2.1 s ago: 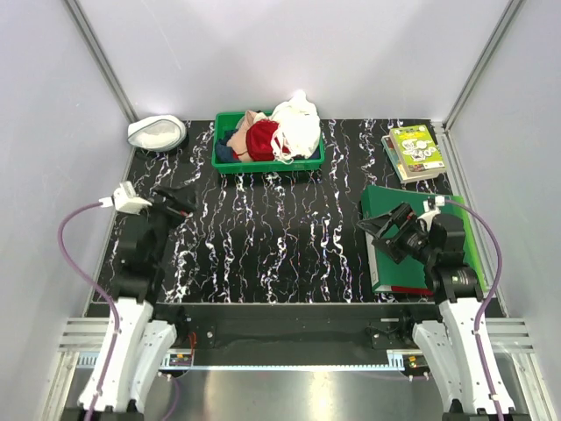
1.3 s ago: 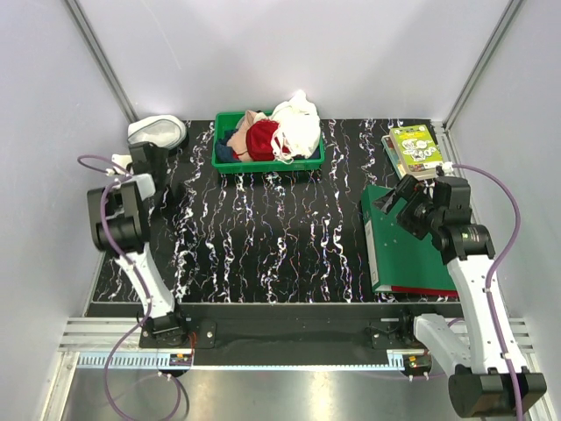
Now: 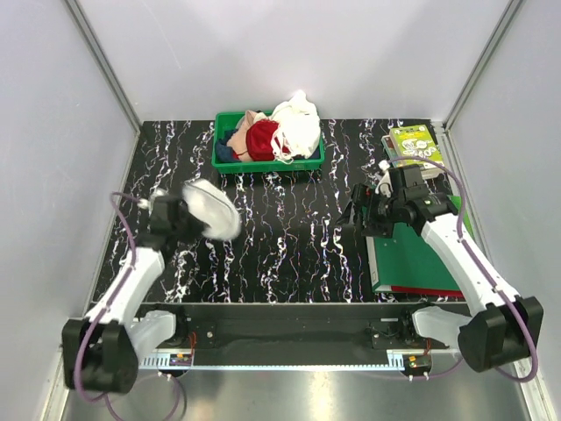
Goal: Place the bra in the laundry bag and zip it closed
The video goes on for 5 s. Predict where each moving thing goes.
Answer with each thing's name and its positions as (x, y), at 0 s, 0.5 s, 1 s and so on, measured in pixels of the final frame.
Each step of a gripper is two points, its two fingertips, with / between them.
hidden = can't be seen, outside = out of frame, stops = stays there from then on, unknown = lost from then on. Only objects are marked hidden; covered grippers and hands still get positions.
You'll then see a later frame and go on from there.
white mesh laundry bag: (211, 210) (263, 249) (274, 264) (252, 265) (206, 267) (208, 273) (211, 266) (209, 247) (198, 242) stops
robot's left gripper: (205, 226)/(206, 225) (247, 266)/(252, 264) (220, 261)/(242, 254) (189, 264)/(212, 255) (149, 252)/(172, 239) (184, 255)/(198, 249) (226, 253)/(226, 253) (205, 259)/(205, 259) (171, 245)/(186, 234) (205, 188)/(224, 181) (262, 137)/(277, 133)
robot's right gripper: (337, 225)/(360, 233) (289, 251)/(311, 247) (262, 258)/(287, 254) (248, 246)/(248, 246) (199, 235)/(199, 235) (237, 244)/(237, 244) (233, 239)/(233, 239) (228, 222)/(228, 222) (215, 206)/(239, 203) (290, 185)/(320, 183) (333, 198)/(364, 202)

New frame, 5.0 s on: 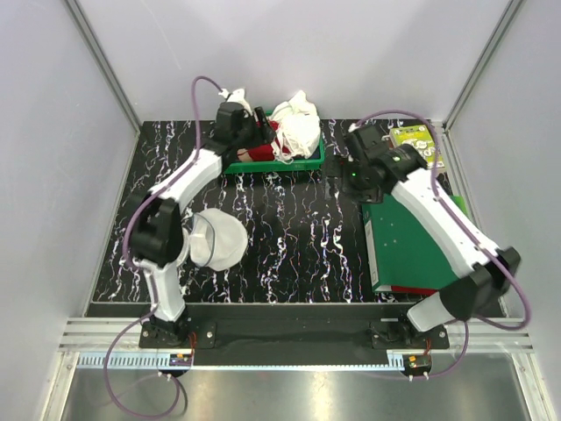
white bra: (296, 134) (297, 134) (296, 136) (242, 238) (289, 237) (299, 237) (298, 235) (293, 239) (288, 246) (281, 254) (288, 266)
robot's left gripper: (258, 136)/(274, 133) (282, 148)/(282, 147) (286, 110)/(286, 110) (269, 171)/(269, 171) (289, 210)/(289, 210) (302, 213)/(302, 213) (305, 210)/(305, 210) (289, 201)/(289, 201) (288, 201)/(288, 201) (304, 260)/(304, 260) (305, 256)/(315, 268)
robot's right gripper: (328, 198)/(359, 201) (347, 202)/(379, 208) (345, 205)/(377, 211) (331, 222)/(359, 227) (310, 253)/(331, 262) (310, 251)/(326, 263) (310, 241)/(318, 250) (306, 244)/(306, 244) (312, 262)/(312, 262) (302, 253)/(302, 253) (304, 258)/(314, 262)

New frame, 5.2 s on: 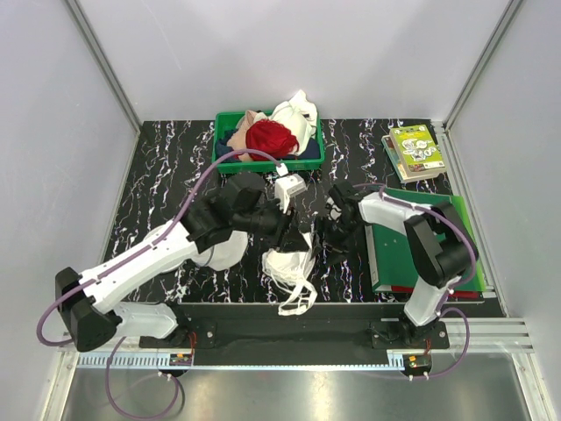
white bra: (290, 269) (291, 270) (291, 271) (292, 269) (296, 270) (299, 274) (292, 241) (288, 211) (288, 193) (287, 189) (285, 188)
robot's left gripper: (304, 242)/(309, 248) (299, 255)/(299, 255) (288, 255)/(292, 257) (261, 229)/(282, 236) (273, 235)/(291, 246) (293, 254)/(294, 256) (283, 222)/(283, 222) (274, 196)/(274, 196) (268, 178)/(268, 178) stops
robot's right gripper: (310, 259)/(325, 265) (313, 253)/(339, 261) (300, 252)/(321, 261) (302, 259)/(304, 259) (308, 257)/(308, 257) (311, 263)/(311, 263) (308, 259)/(316, 256) (318, 252)/(329, 240) (317, 252)/(328, 241) (316, 245)/(324, 239) (315, 237)/(322, 233)

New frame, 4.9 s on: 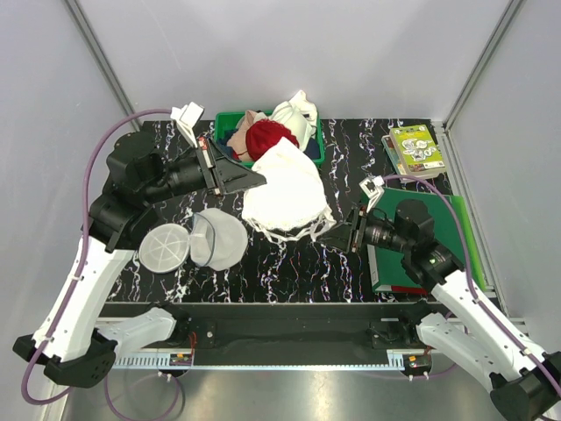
white bra: (286, 189) (282, 188) (286, 216) (297, 243) (305, 258) (311, 261) (309, 262) (304, 264) (297, 270) (290, 294) (293, 297)
robot's left gripper: (265, 177)/(265, 177) (261, 173)/(261, 173) (268, 207)/(268, 207) (285, 235)/(285, 235) (294, 248)/(294, 248) (290, 254)/(305, 254) (302, 256)/(303, 256) (287, 256)/(287, 256) (281, 267)/(281, 267) (271, 286)/(271, 286) (273, 286)/(273, 286)
robot's right gripper: (317, 238)/(321, 235) (318, 232)/(319, 231) (321, 252)/(321, 252) (319, 258)/(319, 258) (308, 249)/(308, 249) (305, 250)/(305, 250) (303, 251)/(304, 252) (306, 252)/(328, 258) (309, 263)/(320, 251) (303, 264)/(313, 245) (289, 275)/(293, 258)

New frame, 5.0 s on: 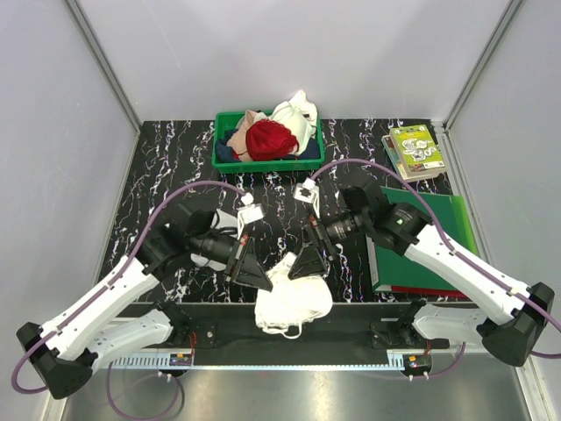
white mesh laundry bag: (198, 242) (198, 242) (198, 242) (198, 242) (208, 245) (236, 254) (258, 261) (258, 261) (259, 261) (259, 260) (257, 251)
white bra: (293, 297) (295, 296) (296, 298) (299, 291) (314, 274) (323, 271) (327, 265) (307, 237) (268, 235) (255, 241) (255, 246)
robot's left gripper: (273, 286)/(273, 286) (277, 282)/(277, 282) (276, 278)/(276, 278) (216, 234)/(240, 237) (211, 250)/(226, 245) (277, 265)/(282, 265) (245, 253)/(259, 251) (208, 266)/(232, 254) (193, 293)/(210, 274) (203, 277)/(205, 274) (201, 244)/(201, 244)
robot's right gripper: (289, 275)/(293, 258) (288, 285)/(287, 269) (278, 278)/(278, 278) (295, 270)/(295, 270) (319, 258)/(319, 258) (328, 251)/(328, 251) (335, 250)/(335, 250) (309, 219)/(309, 219) (273, 216)/(273, 216) (258, 225)/(258, 225) (258, 229)/(258, 229)

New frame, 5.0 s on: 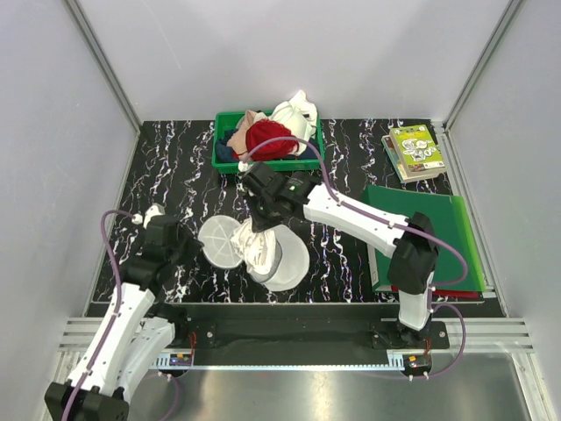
white mesh laundry bag: (257, 251) (262, 252) (263, 249) (252, 260) (247, 261) stops
white bra: (255, 245) (259, 256) (271, 266) (270, 266) (265, 265) (263, 266) (266, 263) stops
robot's left gripper: (200, 244)/(200, 244) (213, 241)/(213, 241) (219, 231)/(219, 231) (195, 245)/(206, 238) (253, 255)/(254, 255) (261, 260)/(261, 260) stops
robot's right gripper: (258, 228)/(258, 228) (268, 238)/(268, 238) (284, 249)/(284, 249) (282, 251)/(282, 251) (276, 250)/(276, 250) (263, 252)/(277, 250) (293, 240)/(305, 240) (284, 256)/(290, 256) (285, 261)/(292, 261) (289, 262)/(293, 263) (288, 264)/(292, 265)

